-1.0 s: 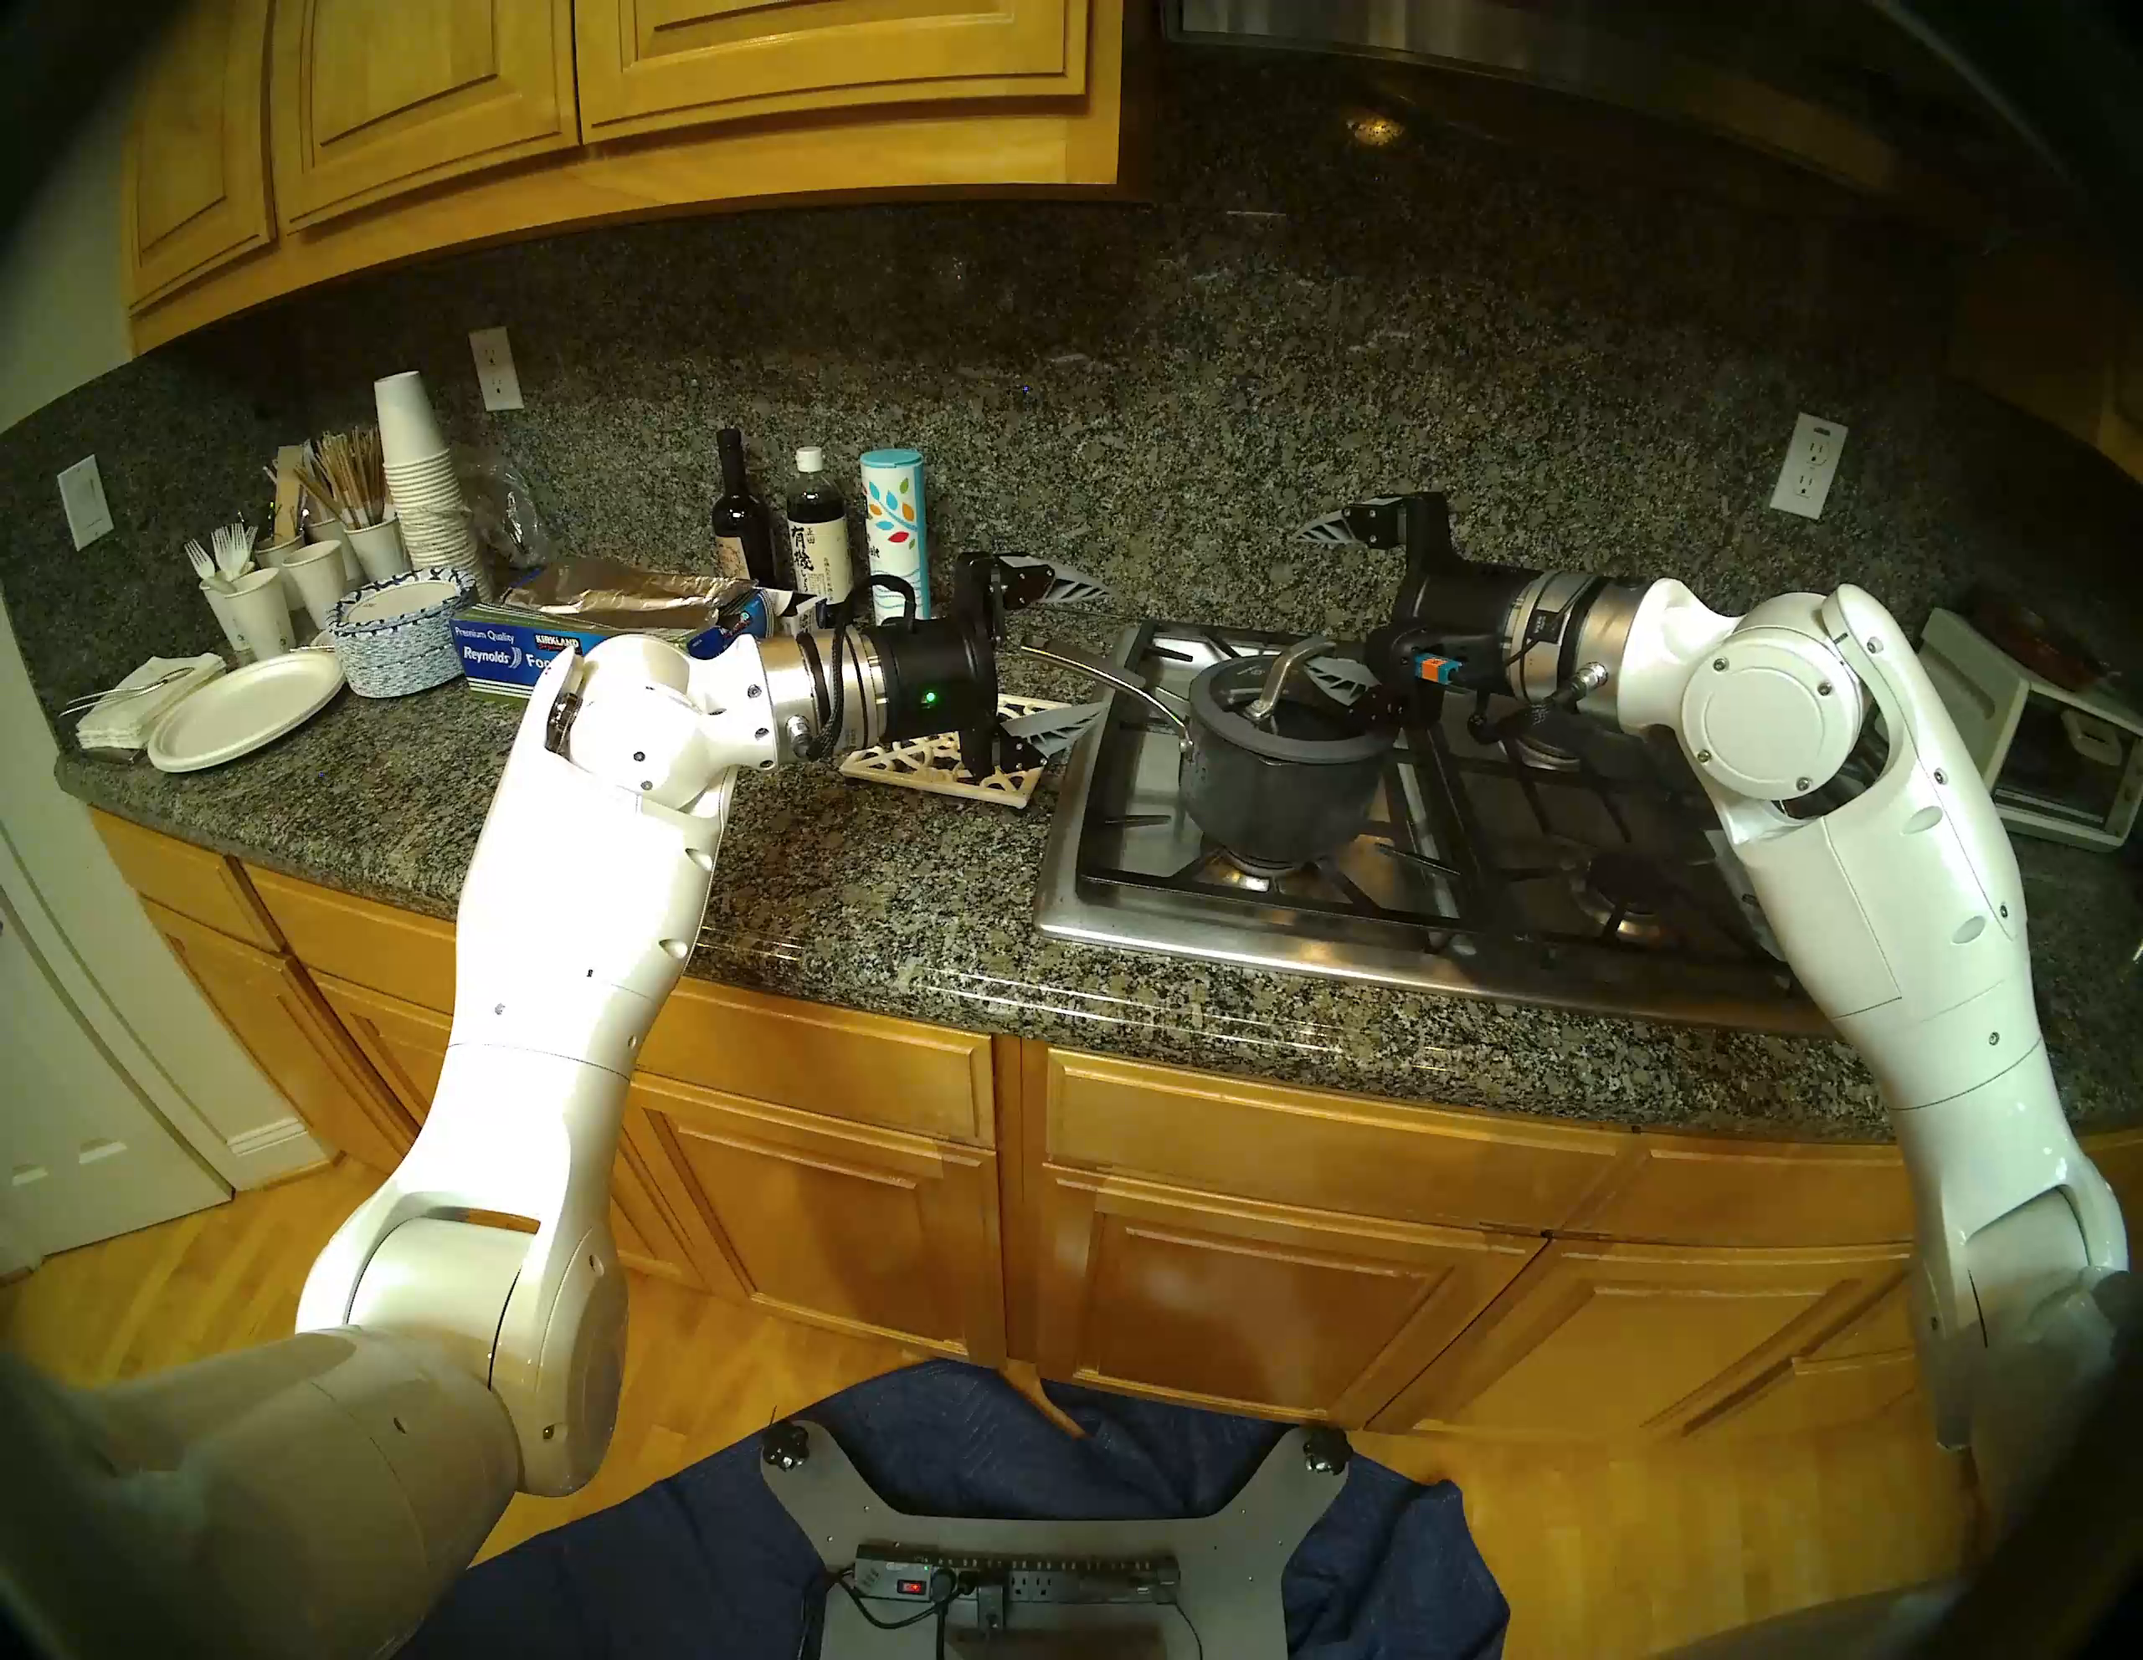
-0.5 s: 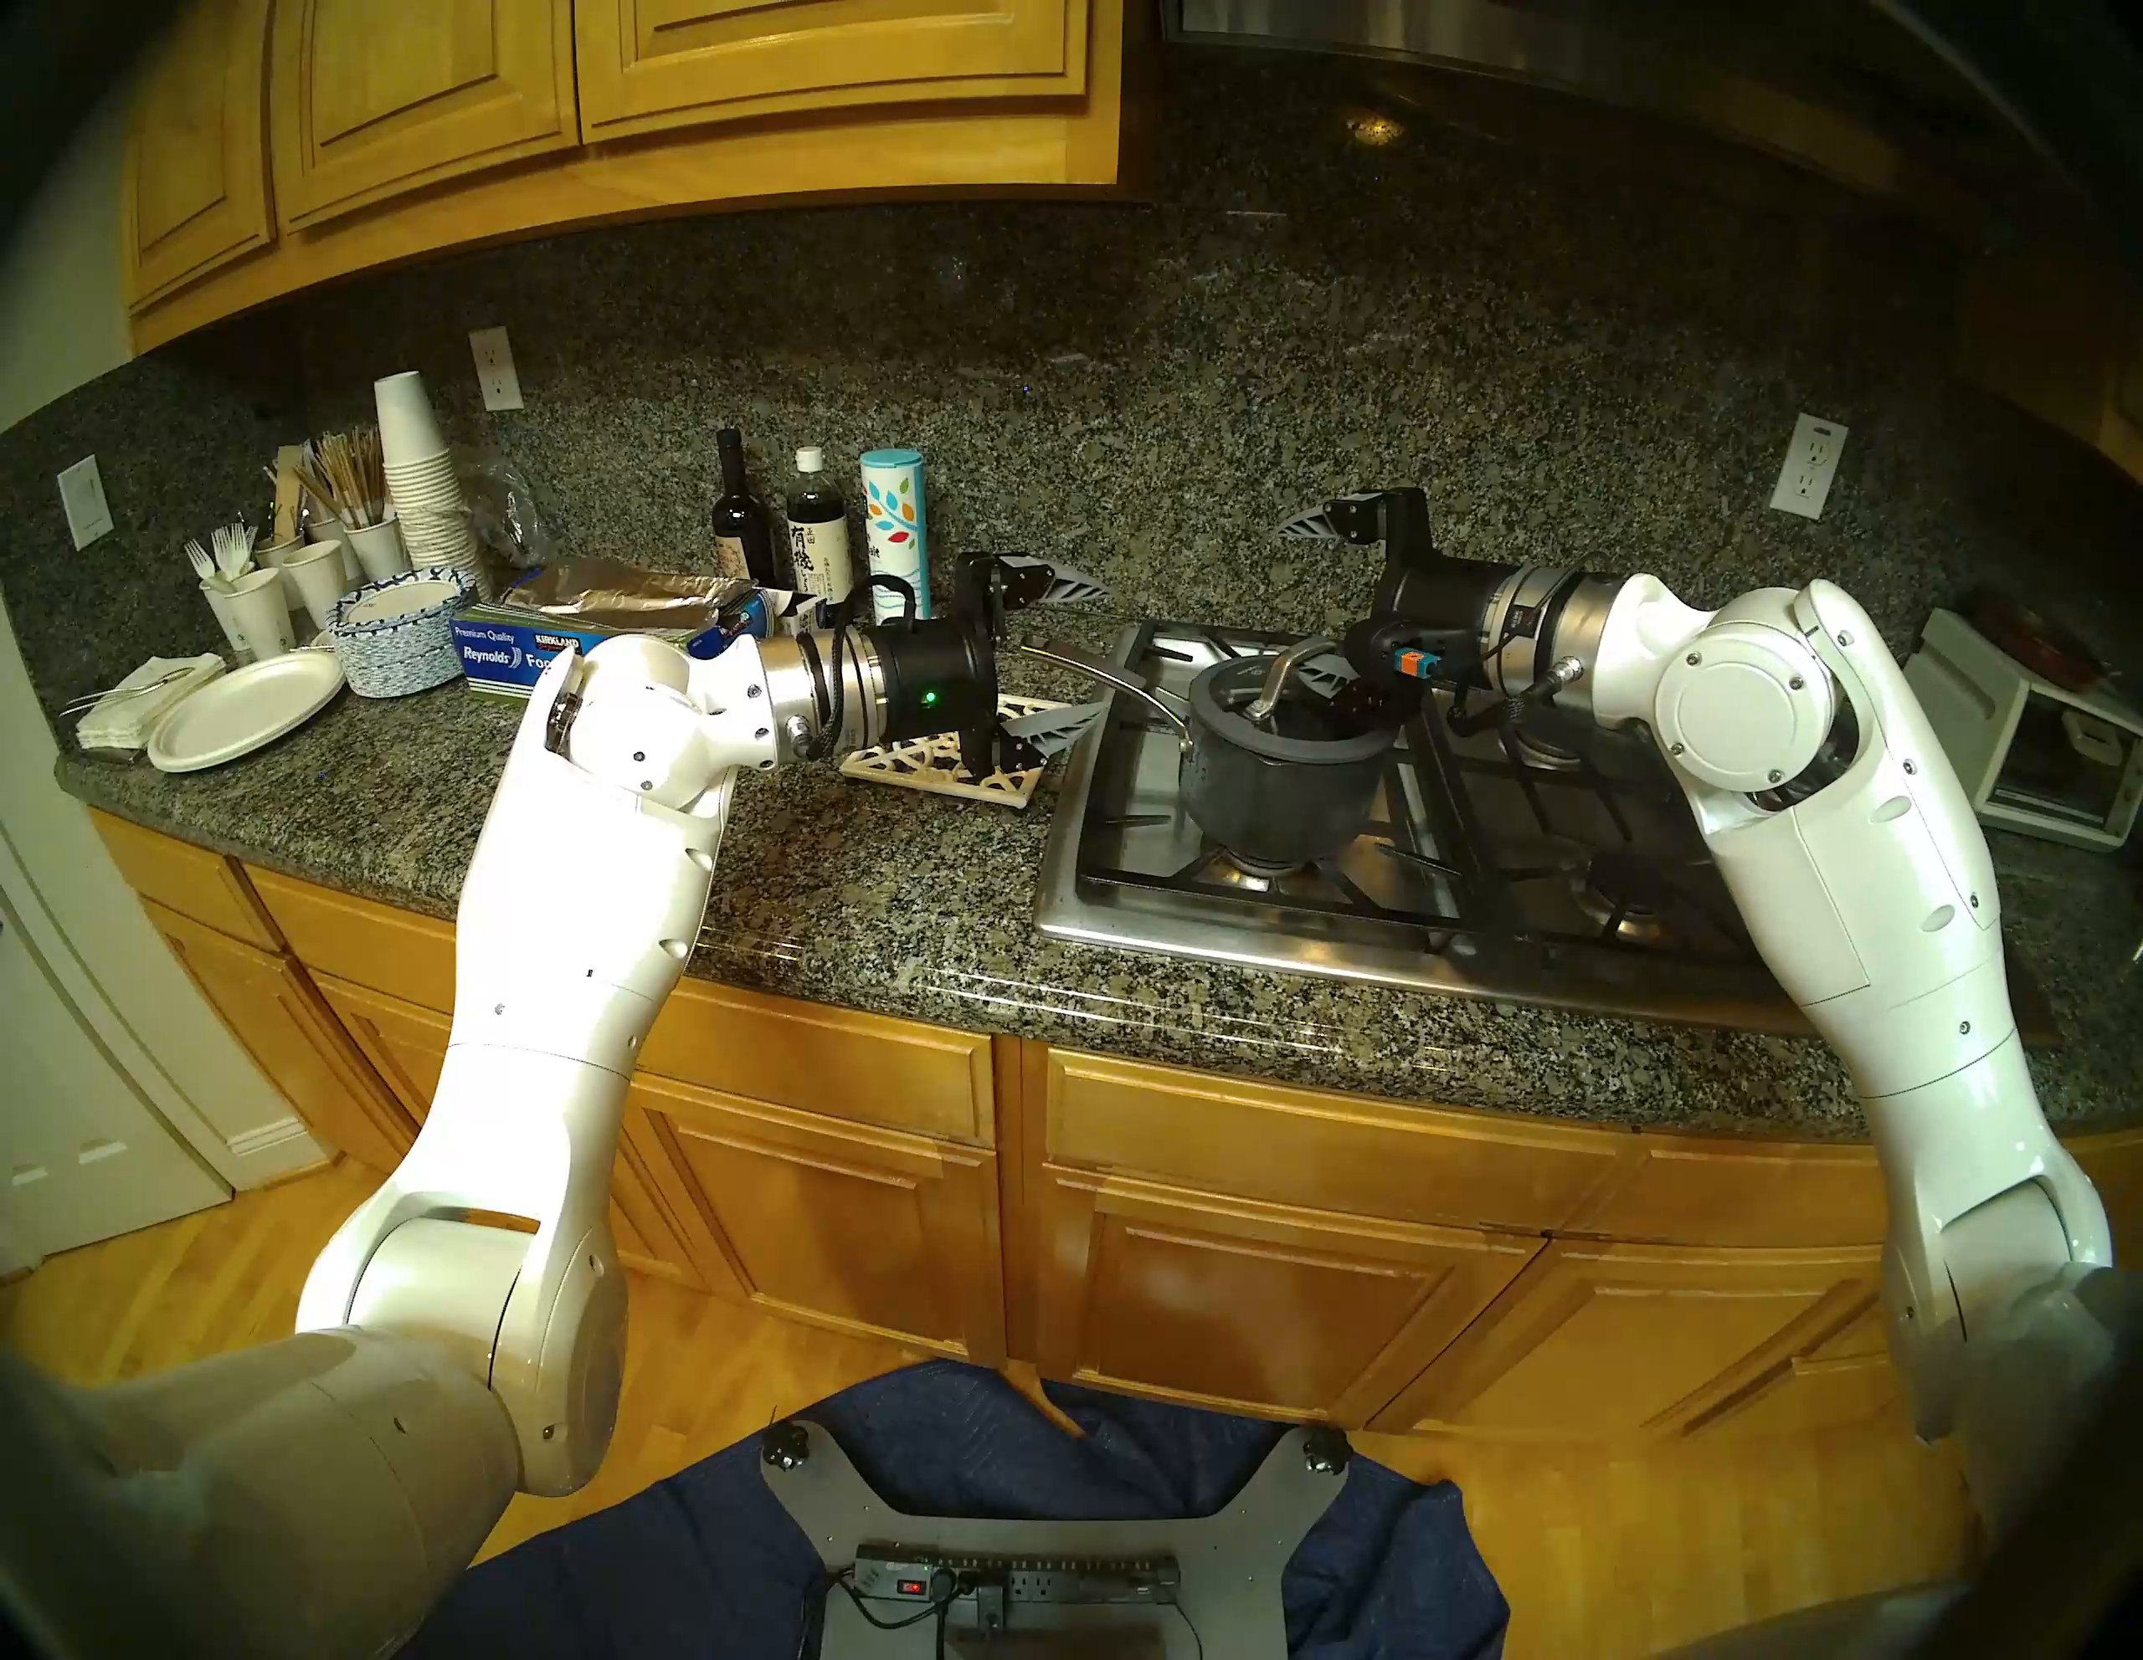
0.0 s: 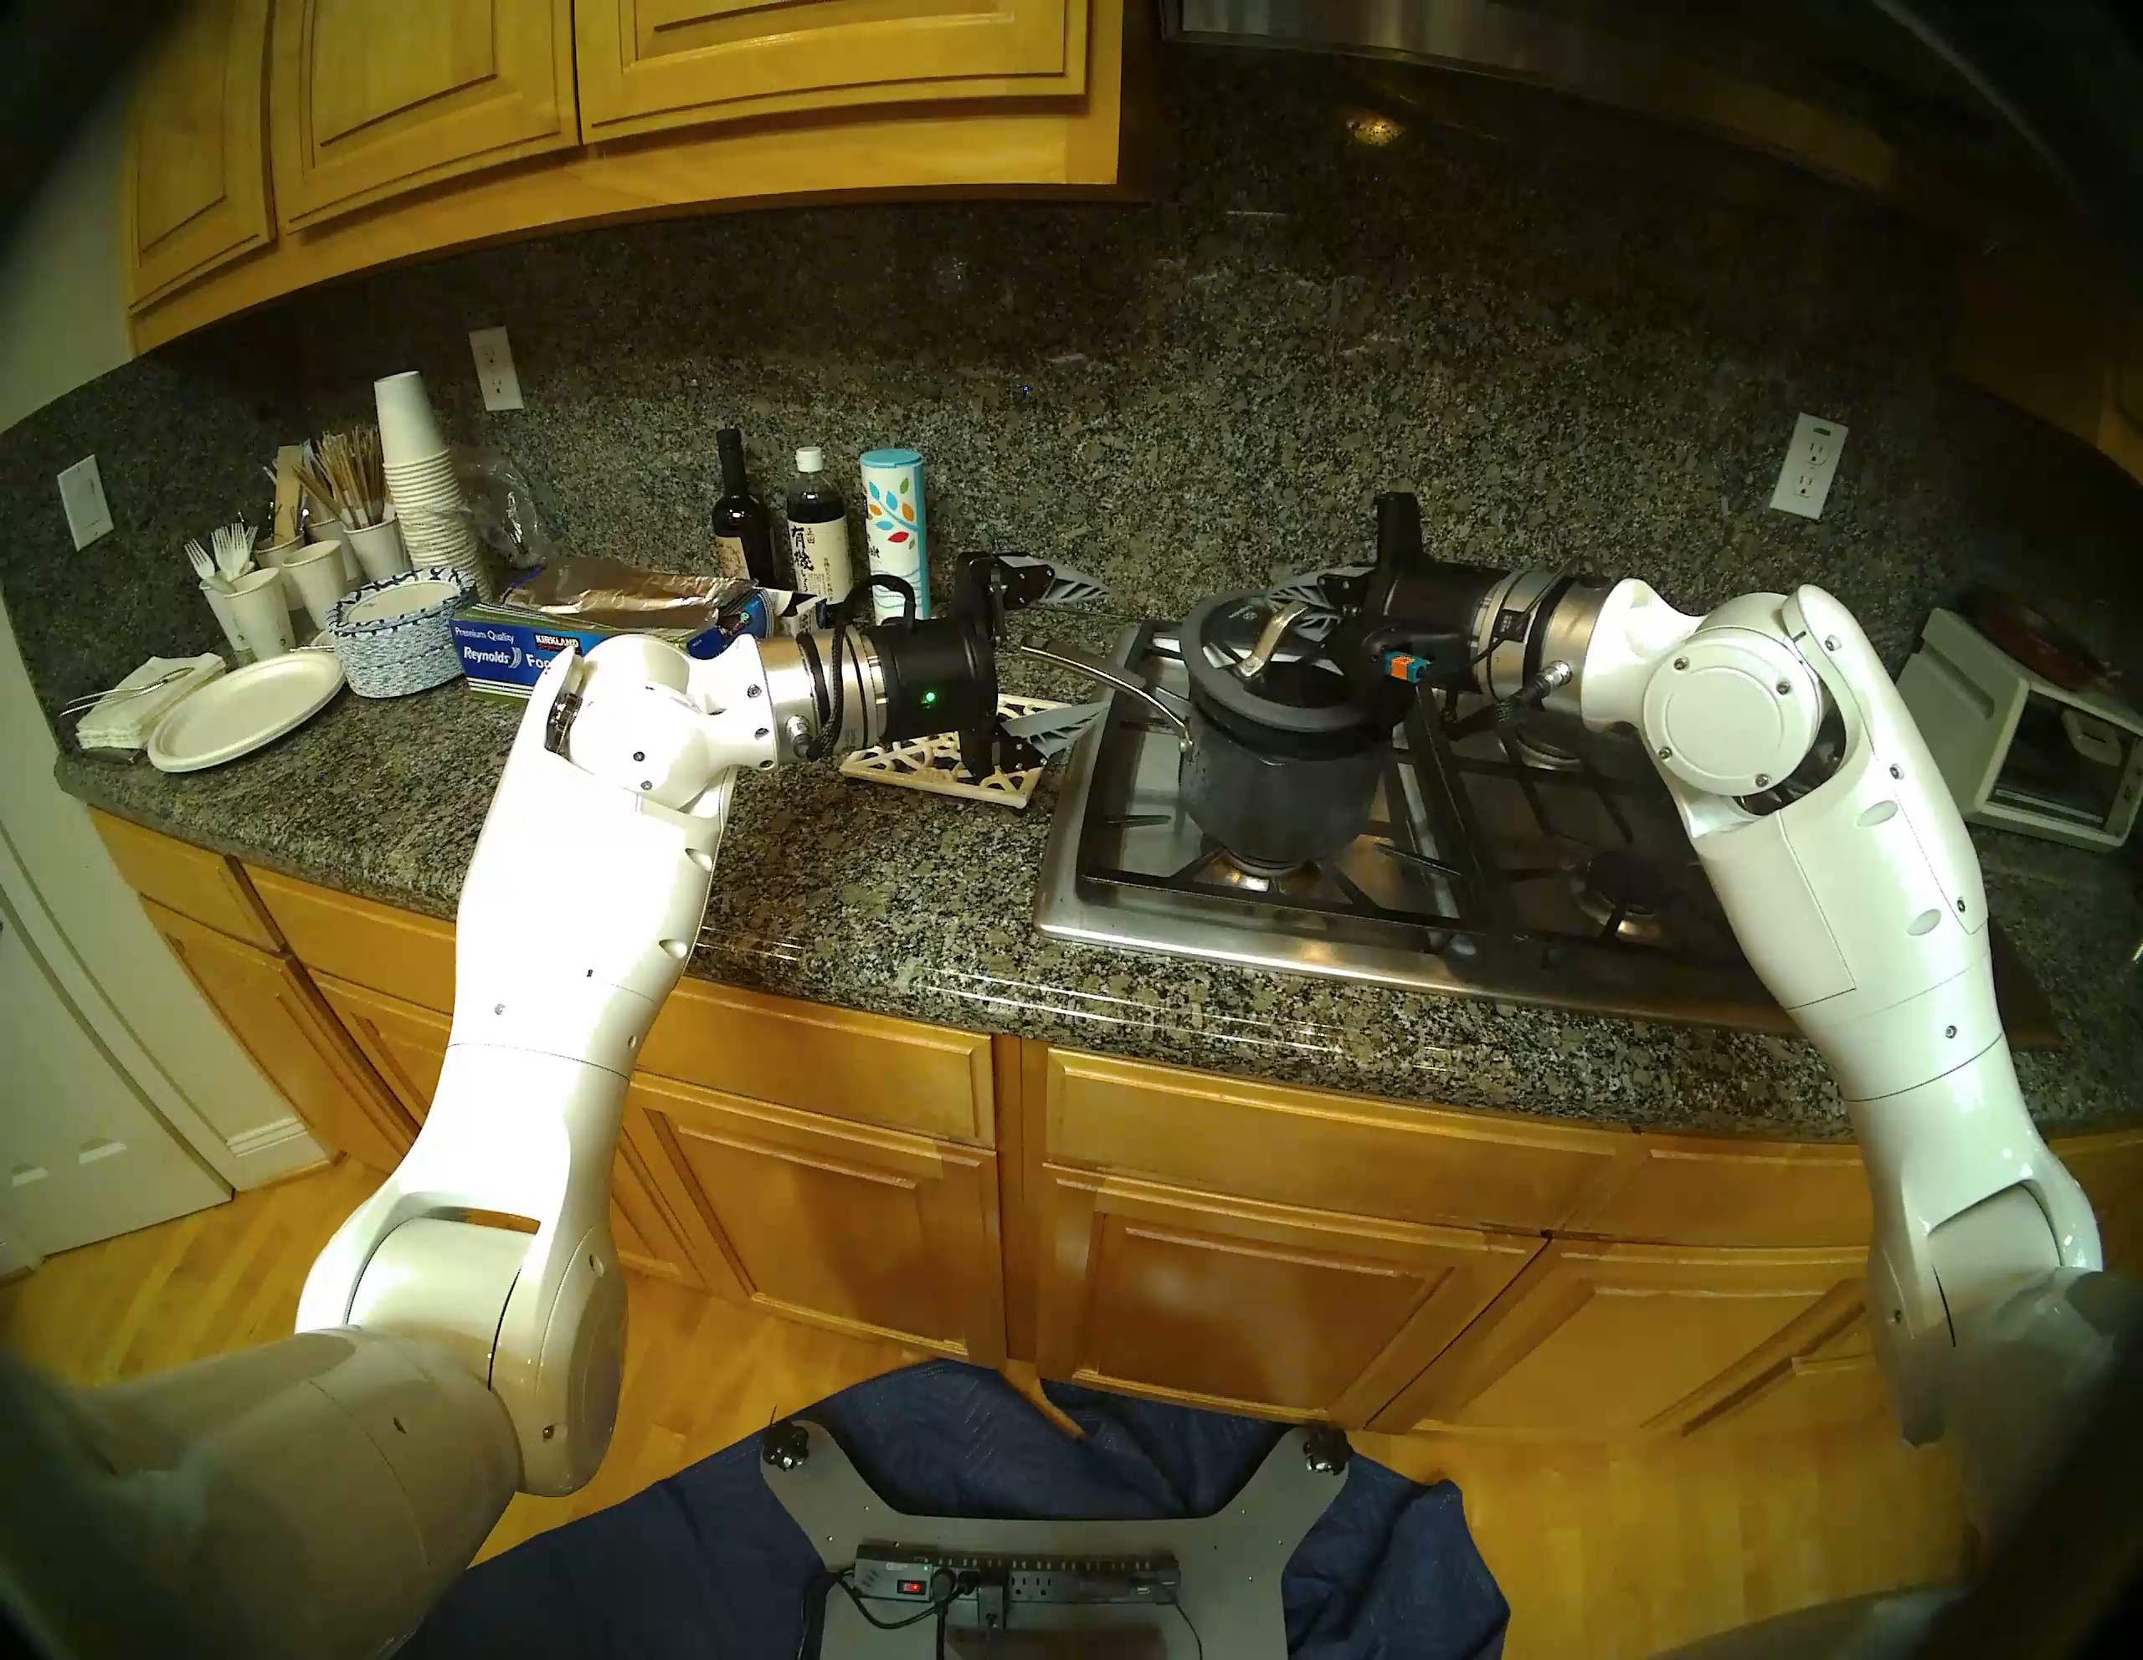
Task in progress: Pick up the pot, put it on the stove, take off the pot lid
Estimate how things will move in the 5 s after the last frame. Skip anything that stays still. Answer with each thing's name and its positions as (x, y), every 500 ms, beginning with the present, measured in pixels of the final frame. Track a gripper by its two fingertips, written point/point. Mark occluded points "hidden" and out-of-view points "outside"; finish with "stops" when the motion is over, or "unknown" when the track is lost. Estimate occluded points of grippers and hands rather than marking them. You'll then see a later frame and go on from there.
glass pot lid with metal handle: (1276, 666) (1282, 673) (1305, 667) (1351, 654) (1422, 641) (1476, 669) (1518, 725) (1552, 767) (1584, 807) (1605, 817) (1625, 827)
robot's right gripper: (1318, 542)/(1320, 655) (1322, 608)/(1322, 611) (1351, 591)/(1351, 594) (1395, 578)/(1395, 581) (1470, 569)/(1469, 572) (1541, 594)/(1541, 598) (1577, 662)/(1576, 665) (1604, 721)/(1604, 724) (1636, 752)/(1635, 755) (1665, 788)/(1664, 791) (1676, 792)/(1676, 795)

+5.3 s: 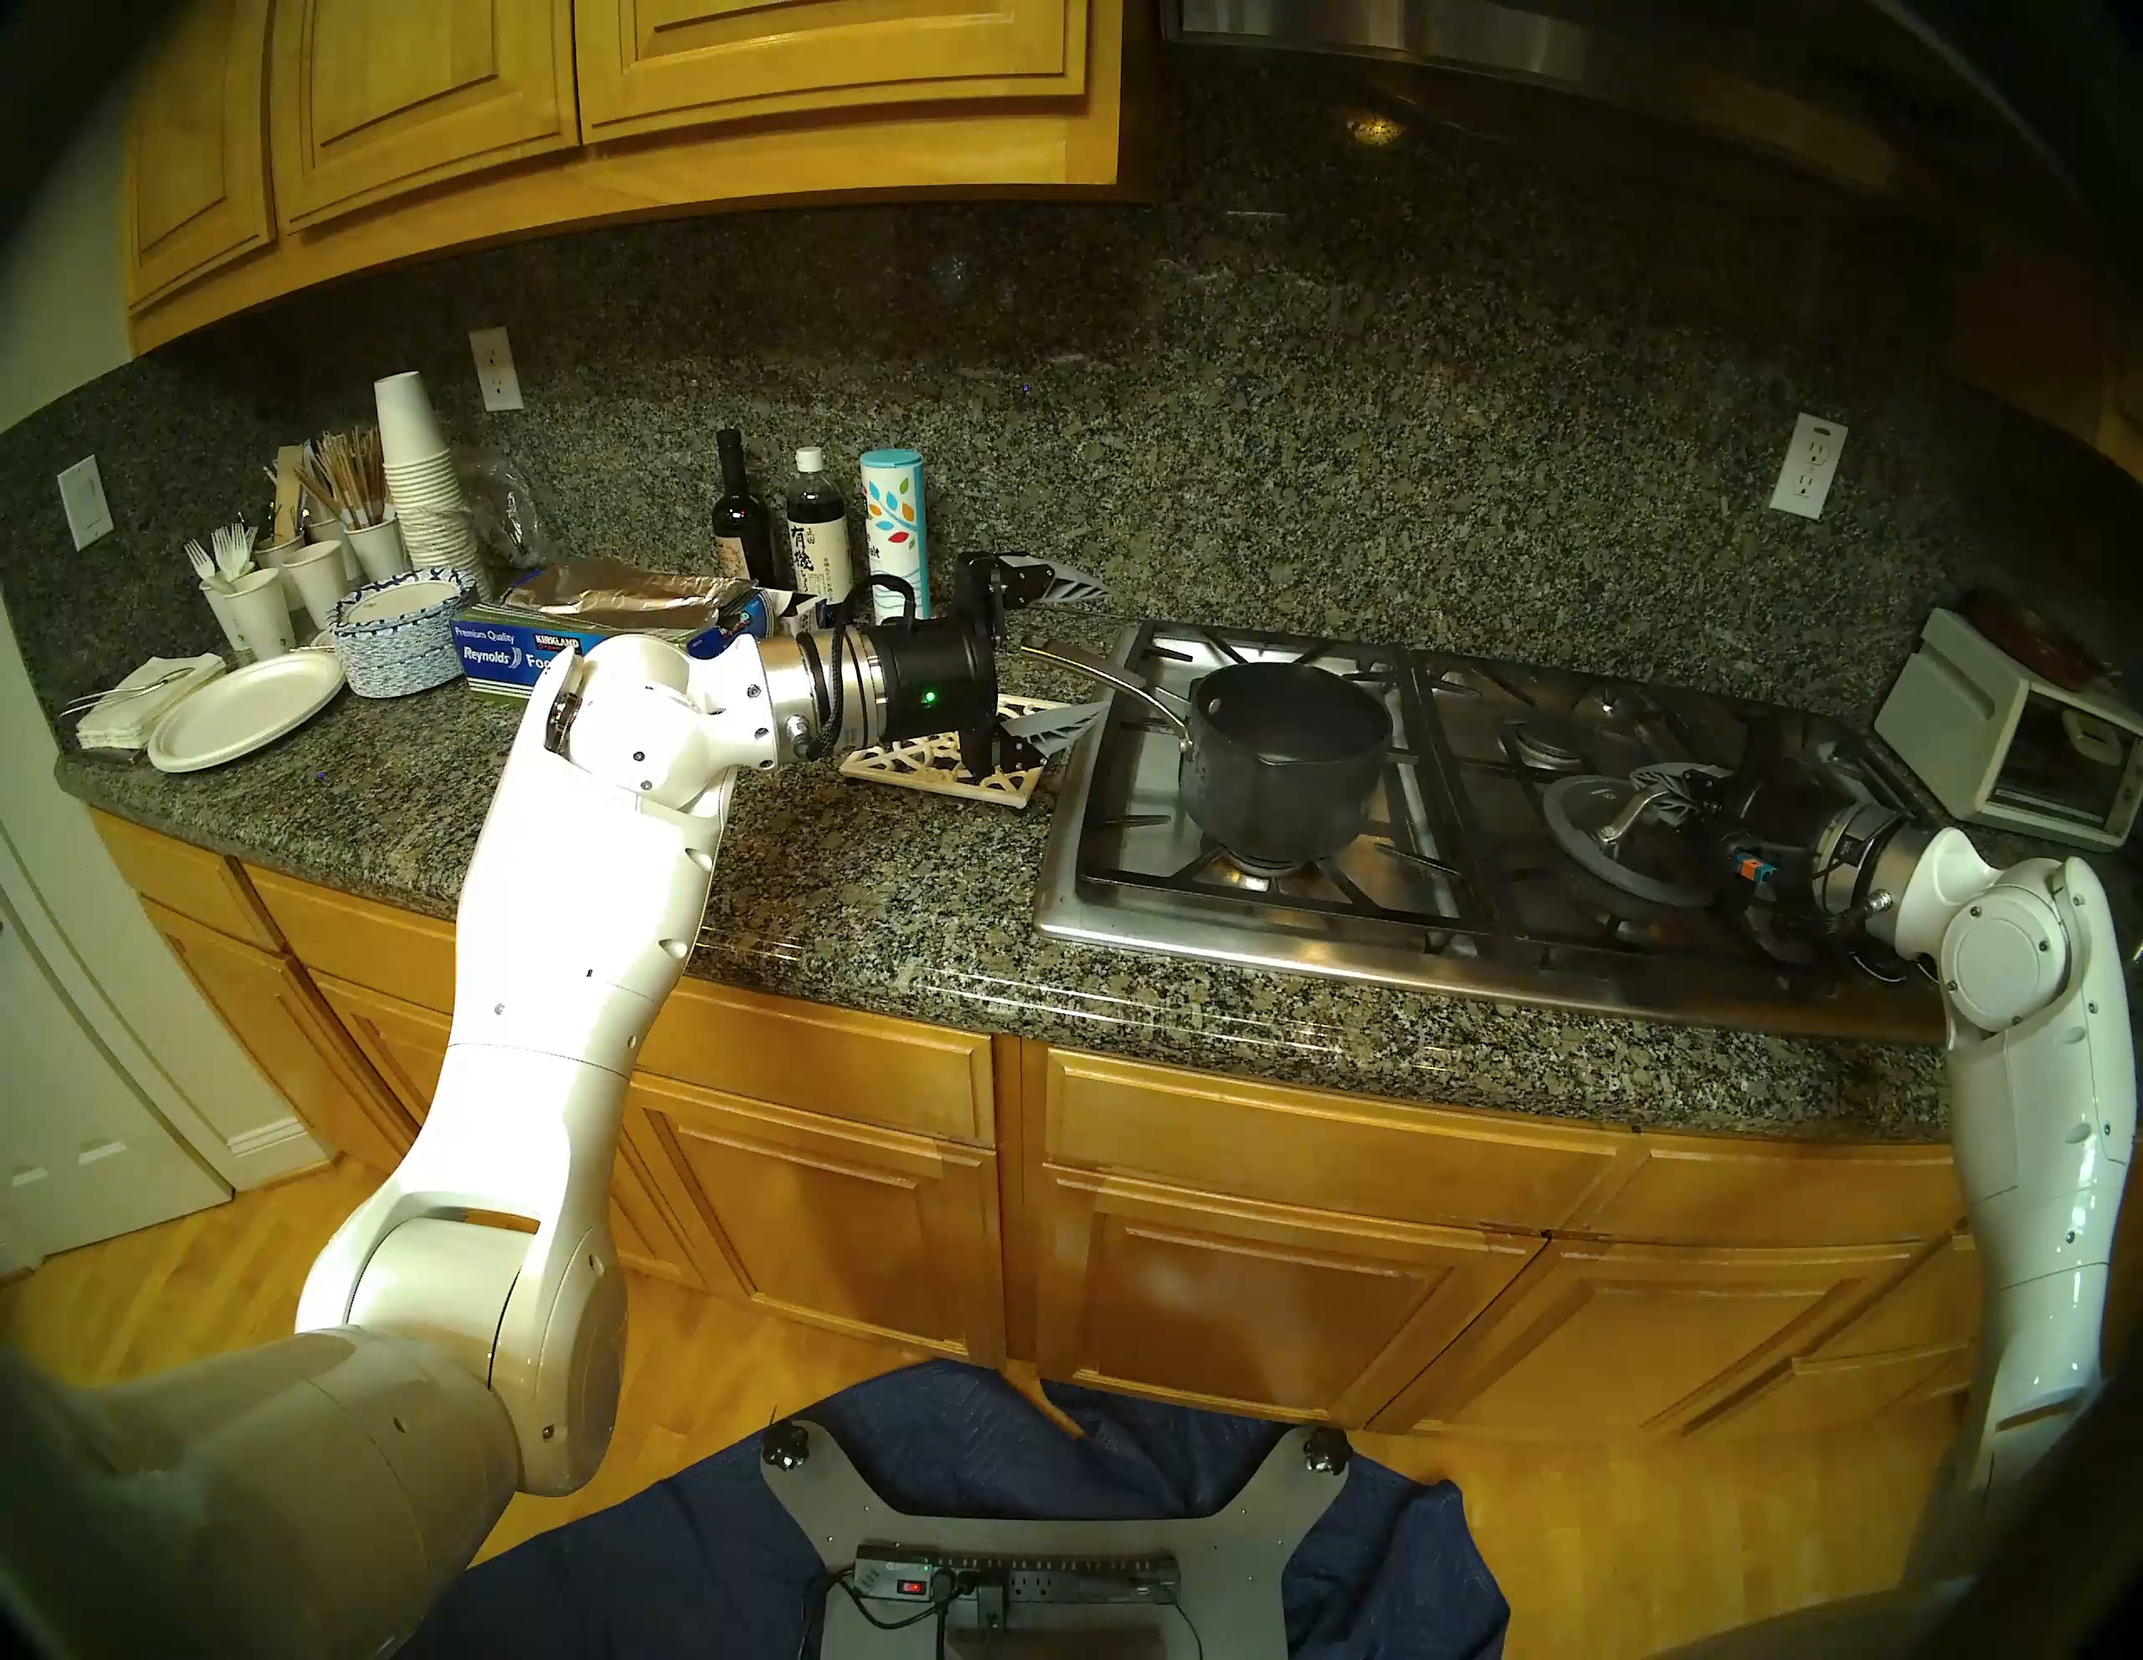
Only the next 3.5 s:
robot's right gripper: (1683, 790)/(1683, 793) (1696, 788)/(1696, 791) (1695, 785)/(1695, 787) (1703, 755)/(1695, 787) (1716, 741)/(1694, 829) (1730, 752)/(1710, 845) (1758, 714)/(1740, 819) (1791, 644)/(1774, 756)

